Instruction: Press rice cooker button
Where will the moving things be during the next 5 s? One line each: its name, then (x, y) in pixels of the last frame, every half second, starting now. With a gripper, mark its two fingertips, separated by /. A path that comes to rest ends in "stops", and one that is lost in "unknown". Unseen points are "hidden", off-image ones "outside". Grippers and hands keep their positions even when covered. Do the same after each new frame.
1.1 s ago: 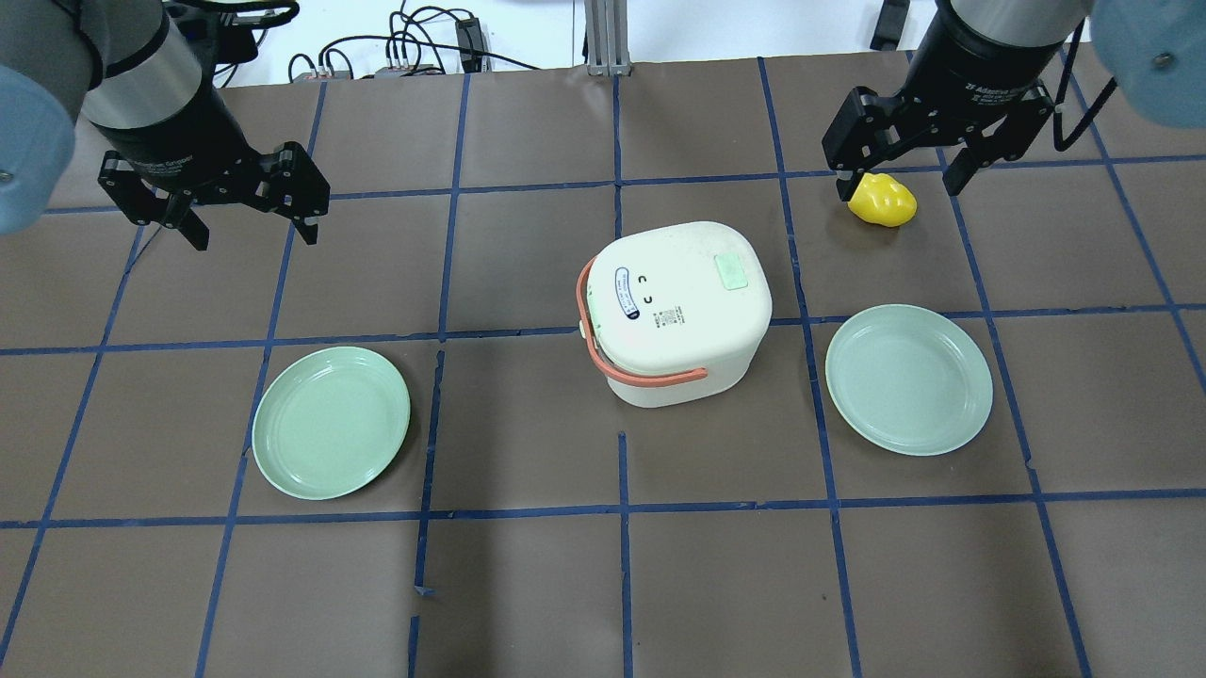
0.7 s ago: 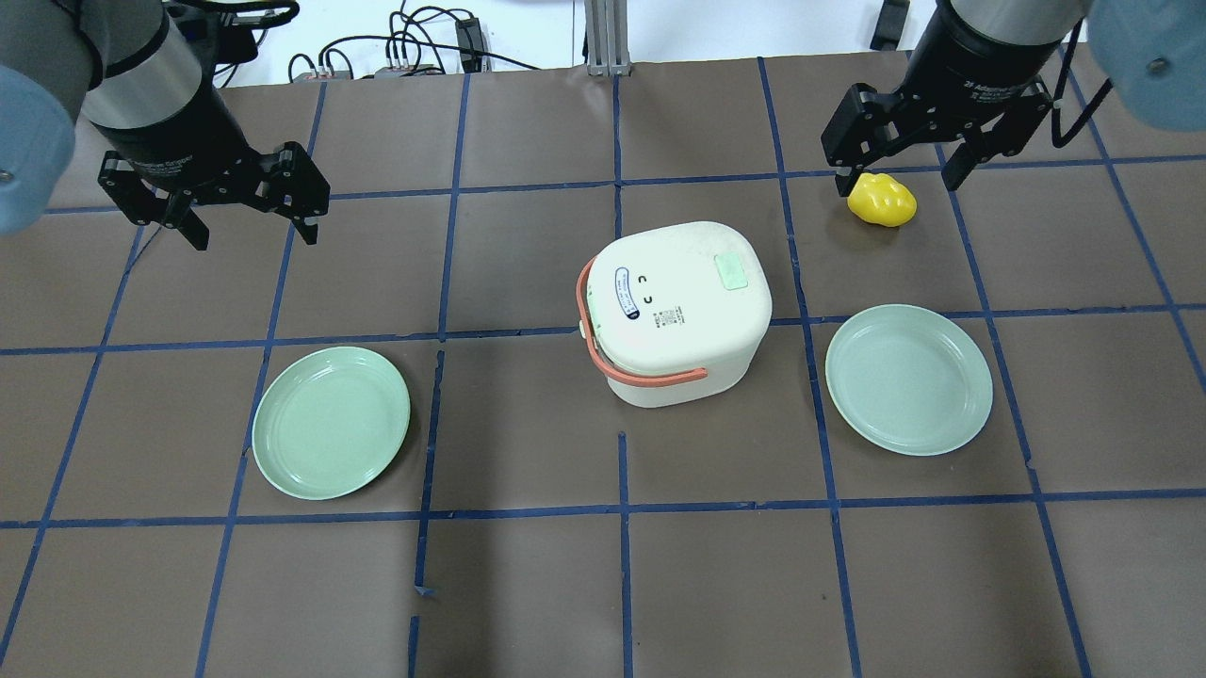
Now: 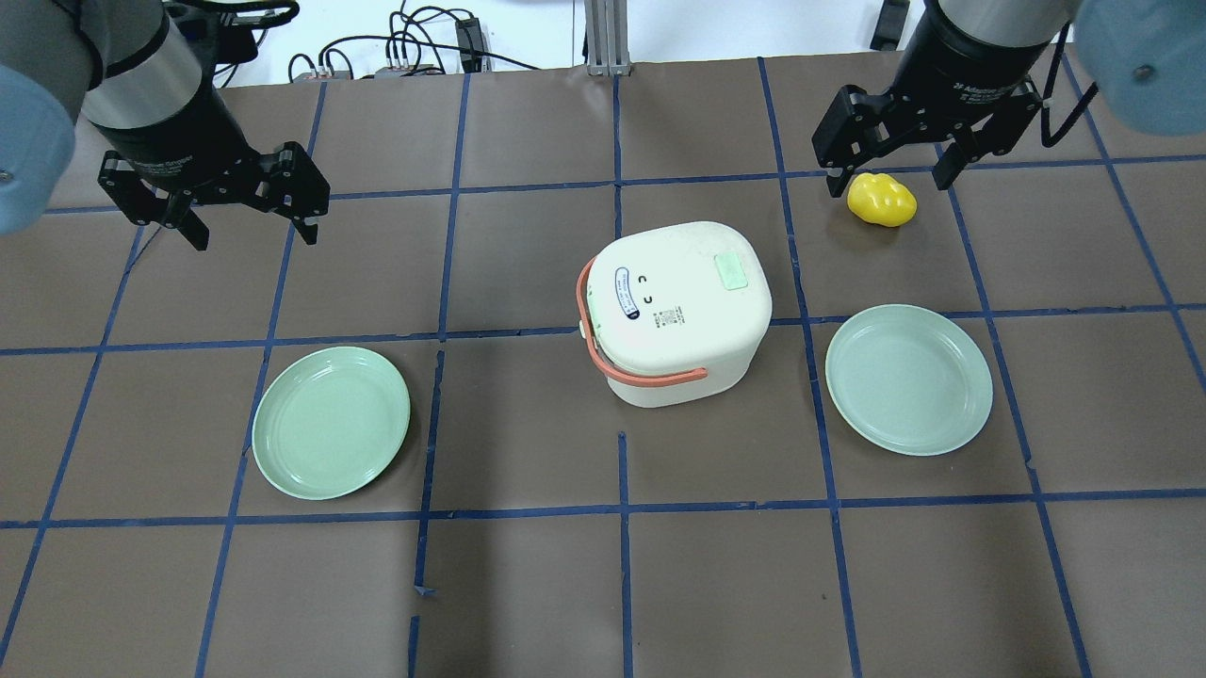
robot's right gripper: (839, 190)/(939, 184) (791, 193)/(887, 187) (768, 188)/(843, 187) (780, 201)/(796, 201) (775, 215)/(776, 215) (746, 233)/(747, 233) (743, 252)/(744, 252) (741, 258)/(742, 258) (740, 263)/(741, 263) (739, 264)/(741, 264) (737, 250)/(743, 251)

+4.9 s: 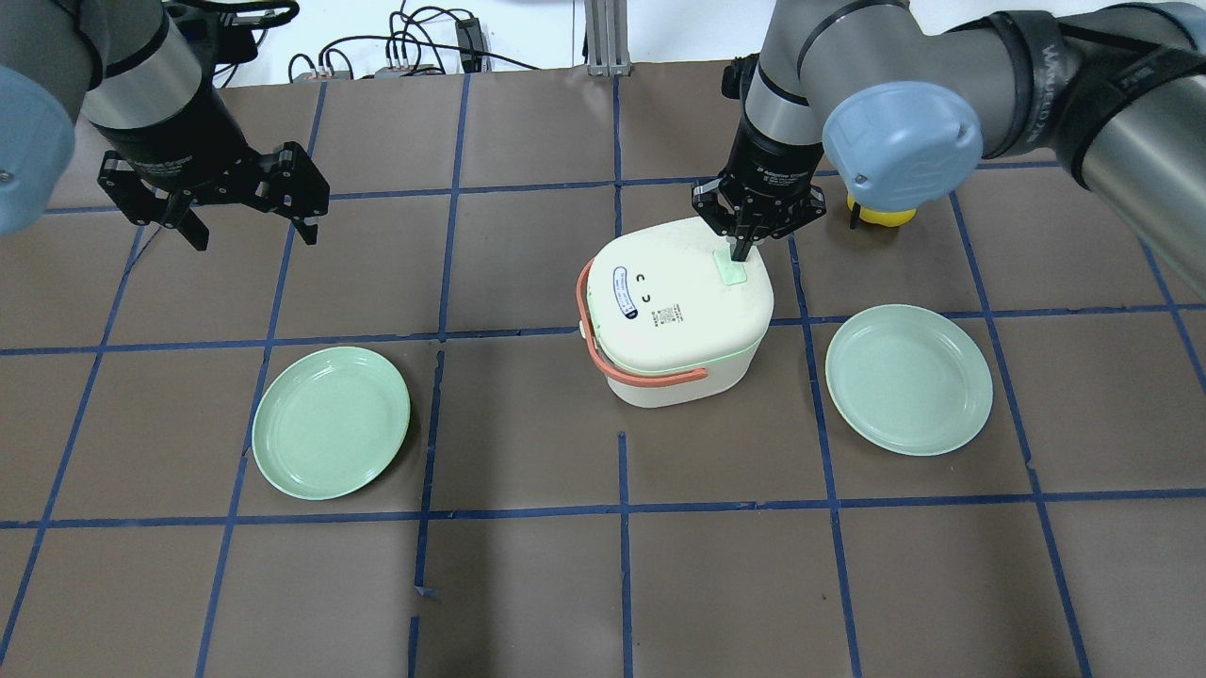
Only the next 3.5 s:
robot's right gripper: (739, 254)/(742, 254) (744, 189)/(759, 190) (800, 142)/(883, 126) (835, 165)/(927, 144) (843, 183)/(936, 165) (838, 201)/(931, 184) stops

